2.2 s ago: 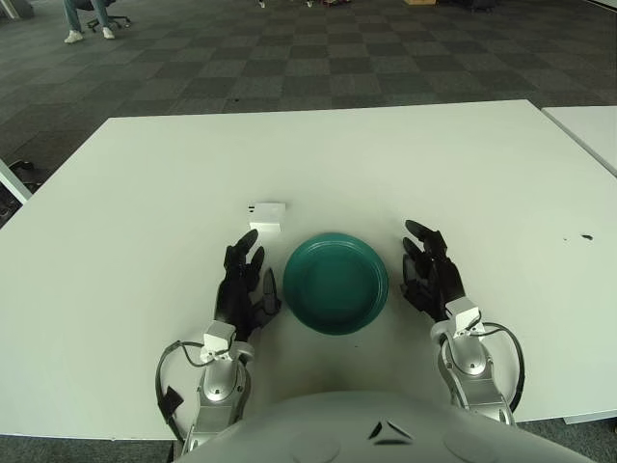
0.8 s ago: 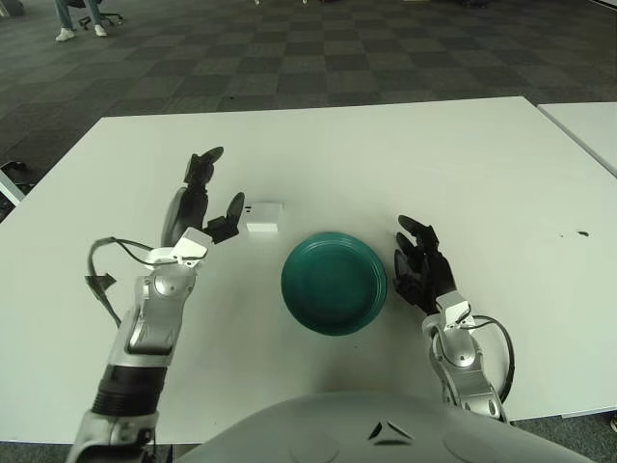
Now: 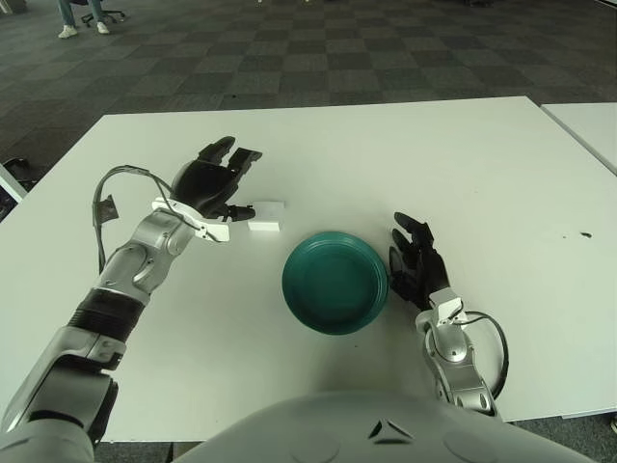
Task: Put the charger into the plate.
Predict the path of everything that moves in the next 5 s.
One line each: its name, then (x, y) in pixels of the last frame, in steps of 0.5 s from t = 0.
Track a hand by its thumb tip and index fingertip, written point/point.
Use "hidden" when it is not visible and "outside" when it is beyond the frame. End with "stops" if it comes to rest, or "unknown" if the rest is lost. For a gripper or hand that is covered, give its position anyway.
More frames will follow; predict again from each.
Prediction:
white charger: (265, 216) (266, 215) (266, 215) (266, 215) (266, 215) (265, 216) (260, 213) (255, 209) (250, 205) (249, 207) (250, 200)
left robot hand: (255, 213)/(261, 154) (256, 228)/(271, 171) (260, 232)/(278, 177) (267, 236)/(285, 182) (276, 242)/(291, 191) (280, 243)/(290, 197) (280, 234)/(284, 199) (280, 222)/(277, 201) (274, 219)/(273, 200) (270, 223)/(273, 204) (270, 214)/(275, 196)

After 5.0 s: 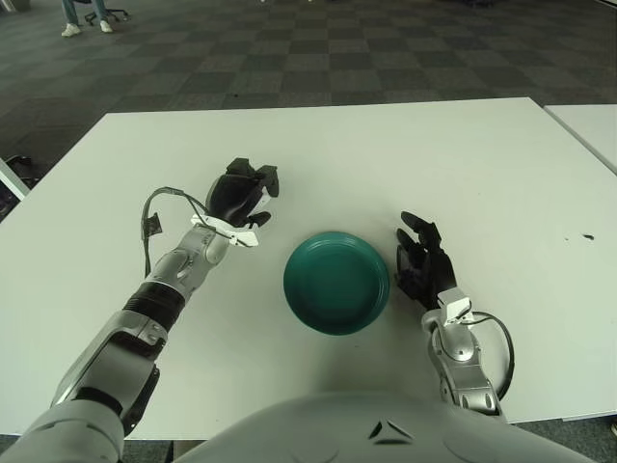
white charger: (250, 200) (262, 184) (292, 195) (325, 229) (341, 256) (345, 270) (347, 280) (340, 285) (338, 289) (340, 294) (341, 295)
left robot hand: (270, 214)/(275, 196) (284, 202)/(291, 182) (314, 216)/(323, 197) (343, 255)/(358, 233) (356, 285)/(376, 264) (360, 301)/(380, 280) (362, 313)/(382, 291) (356, 316)/(375, 294) (352, 326)/(373, 291) (356, 330)/(376, 283) (357, 324)/(375, 264)

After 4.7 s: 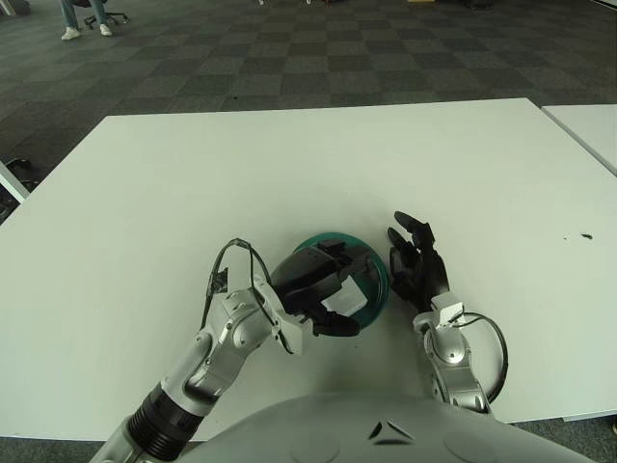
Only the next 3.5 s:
left robot hand: (359, 329)/(378, 280) (357, 321)/(373, 253) (352, 306)/(361, 220) (298, 240)/(292, 195) (267, 238)/(266, 206) (255, 244)/(255, 213) (256, 249)/(254, 217) (257, 254)/(255, 220)

